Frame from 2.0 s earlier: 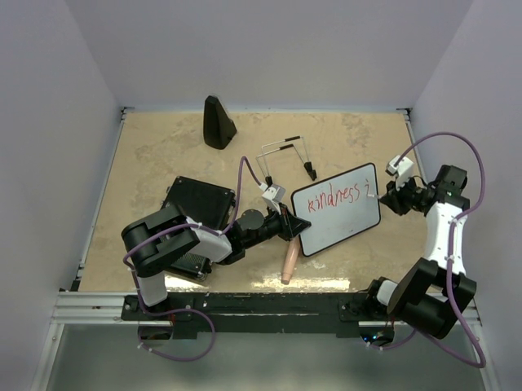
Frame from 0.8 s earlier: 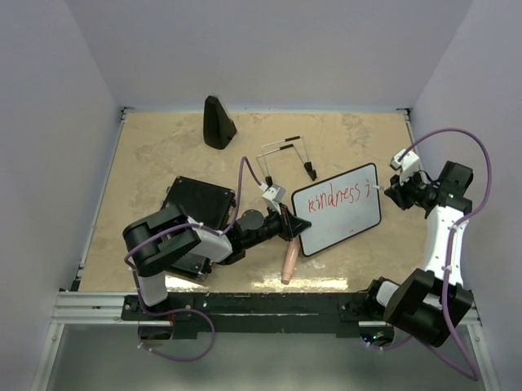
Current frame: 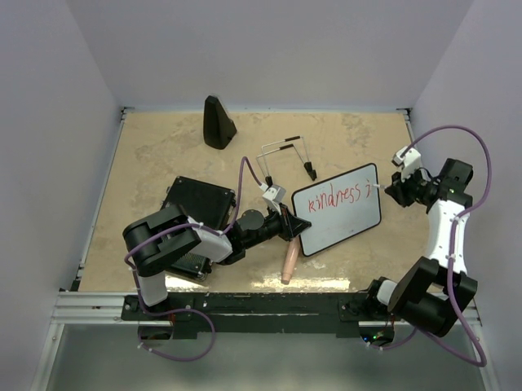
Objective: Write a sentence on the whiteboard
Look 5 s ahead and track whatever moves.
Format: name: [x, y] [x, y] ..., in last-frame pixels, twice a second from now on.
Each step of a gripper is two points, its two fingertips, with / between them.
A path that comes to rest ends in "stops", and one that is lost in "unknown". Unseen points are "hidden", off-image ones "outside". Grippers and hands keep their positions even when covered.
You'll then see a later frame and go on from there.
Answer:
red-ink marker: [387, 190] [387, 187] [384, 194] [387, 192] [387, 190] [379, 194] [363, 204] [352, 209] [350, 211] stops
robot's right gripper: [387, 189]/[389, 188] [388, 186]/[390, 185] [384, 193]/[386, 191] [388, 193]/[390, 192] [382, 201]/[384, 200] [382, 193]/[384, 191] [362, 205]/[363, 202] [353, 212]/[354, 209] stops

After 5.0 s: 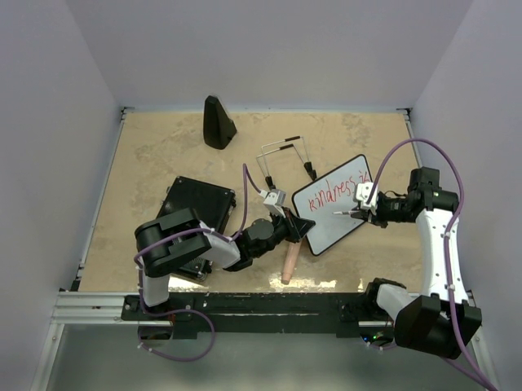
red-ink marker: [349, 213] [347, 213] [344, 215] [343, 216] [342, 217] [339, 217] [337, 217] [338, 221] [339, 215] stops
robot's right gripper: [352, 214]/[352, 211] [349, 213]/[350, 211] [346, 216]/[346, 213] [345, 217]/[345, 214] [343, 218]/[343, 215] [340, 215]/[340, 212] [339, 217]/[339, 214] [340, 222]/[340, 219] [340, 210]/[340, 208] [341, 221]/[341, 218] [343, 204]/[344, 202]

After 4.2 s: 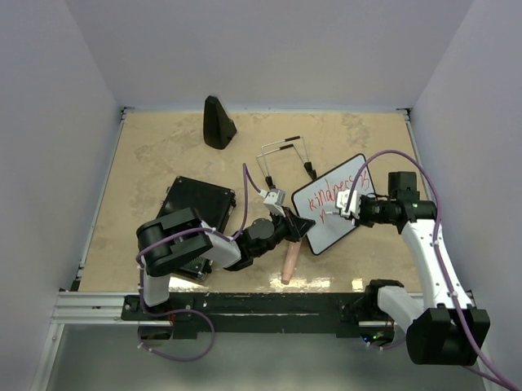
red-ink marker: [340, 213] [341, 214] [341, 215] [342, 216] [342, 207] [343, 207] [344, 207] [346, 208] stops
robot's right gripper: [341, 214]/[341, 211] [342, 211]/[342, 209] [344, 207]/[344, 205] [342, 216]/[342, 213] [342, 207]/[343, 205] [344, 211]/[345, 209] [345, 215]/[345, 213] [347, 208]/[348, 206] [353, 207]/[354, 204] [351, 213]/[351, 210] [350, 210]/[350, 208]

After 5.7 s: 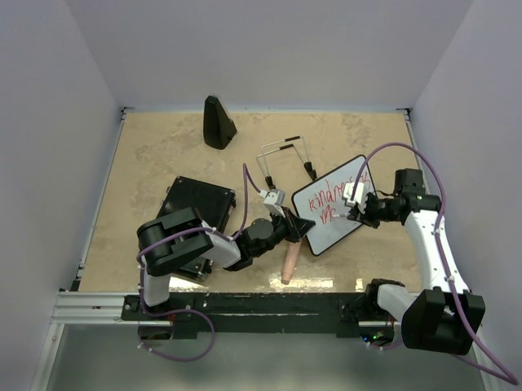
red-ink marker: [347, 215] [349, 208] [351, 209] [351, 209] [357, 205] [358, 204] [357, 205] [356, 208] [358, 209] [358, 206] [360, 211]
robot's right gripper: [348, 216]/[348, 214] [350, 208]/[351, 206] [351, 210]/[352, 207] [353, 210]/[354, 208] [357, 206]/[358, 204] [358, 205]/[359, 203] [358, 205]/[359, 203] [356, 211]/[356, 209] [359, 206]/[360, 204] [358, 205]/[359, 203] [360, 210]/[361, 208]

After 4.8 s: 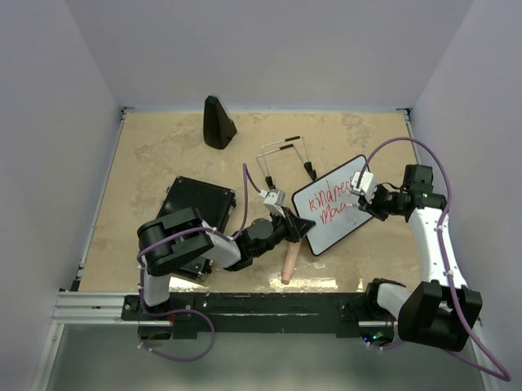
red-ink marker: [360, 206] [360, 217] [357, 203] [360, 199] [360, 201] [360, 201] [361, 204] [363, 202] [366, 198] [366, 199] [367, 203]
robot's right gripper: [359, 206]/[360, 204] [359, 219]/[359, 217] [359, 204]/[360, 201] [361, 199]/[362, 196] [361, 201]/[363, 199] [361, 202]/[362, 200] [362, 204]/[363, 202] [364, 201]/[365, 199] [367, 198]/[368, 196] [366, 198]/[367, 196] [366, 204]/[367, 202]

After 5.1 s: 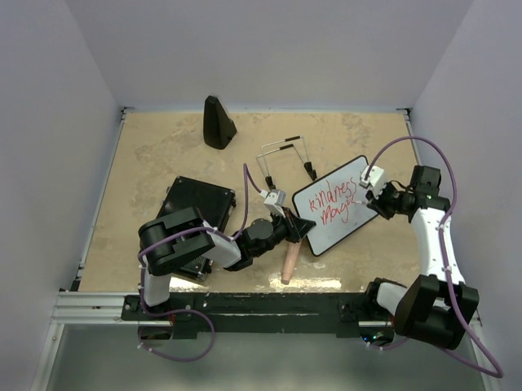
small whiteboard: [336, 206] [336, 206] [337, 207] [336, 207] [334, 205] [331, 200] stops
red-ink marker: [368, 204] [365, 203] [362, 209] [359, 212] [357, 212] [353, 214] [347, 221] stops
robot's left gripper: [314, 222]/[315, 222] [314, 223]/[315, 223] [315, 223]/[316, 223] [314, 224]/[315, 224] [312, 219]/[312, 219] [308, 213]/[308, 213] stops
robot's right gripper: [368, 204]/[369, 202] [366, 204]/[367, 202] [362, 213]/[363, 211] [361, 209]/[362, 207] [358, 213]/[359, 210] [356, 215]/[356, 213] [349, 222]/[349, 220] stops

